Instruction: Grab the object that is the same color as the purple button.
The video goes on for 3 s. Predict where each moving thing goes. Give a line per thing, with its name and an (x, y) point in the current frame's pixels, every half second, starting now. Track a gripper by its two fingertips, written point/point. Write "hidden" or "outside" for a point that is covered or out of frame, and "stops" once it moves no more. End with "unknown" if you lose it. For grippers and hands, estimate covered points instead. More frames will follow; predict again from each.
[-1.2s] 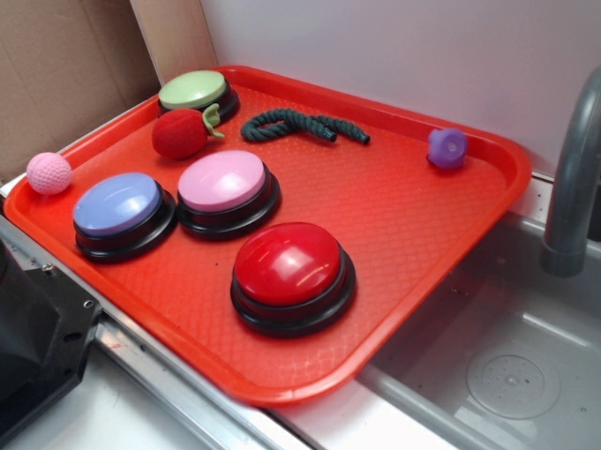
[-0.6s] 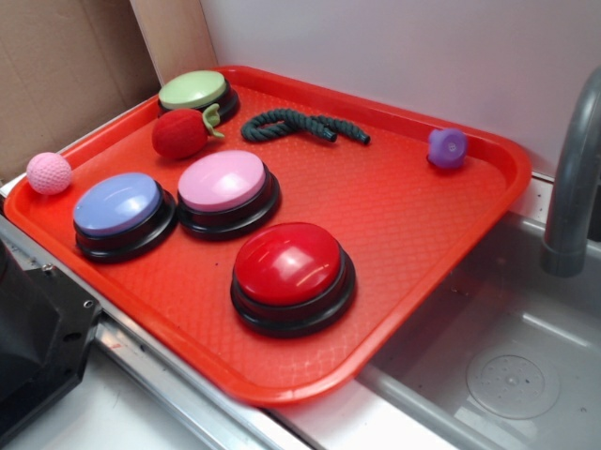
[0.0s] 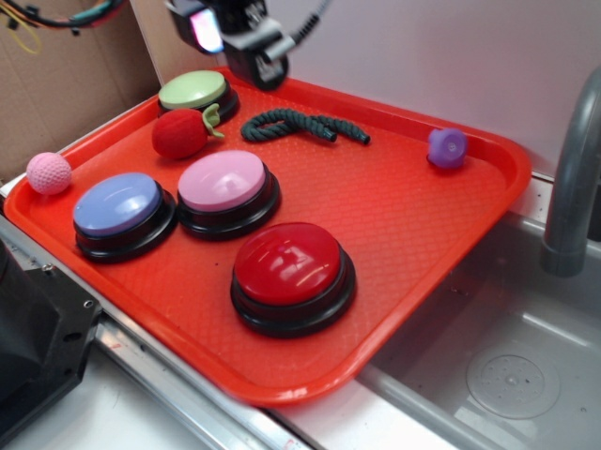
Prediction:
small purple rubber toy: (447, 148) (447, 148) (447, 148) (447, 148) hidden hidden (395, 140)
robot's right gripper: (220, 56)/(266, 82) (283, 100)/(318, 130) (301, 108)/(352, 124) (373, 137)/(427, 156) (413, 145)/(467, 163) (444, 160)/(479, 175) (299, 84)/(329, 100)

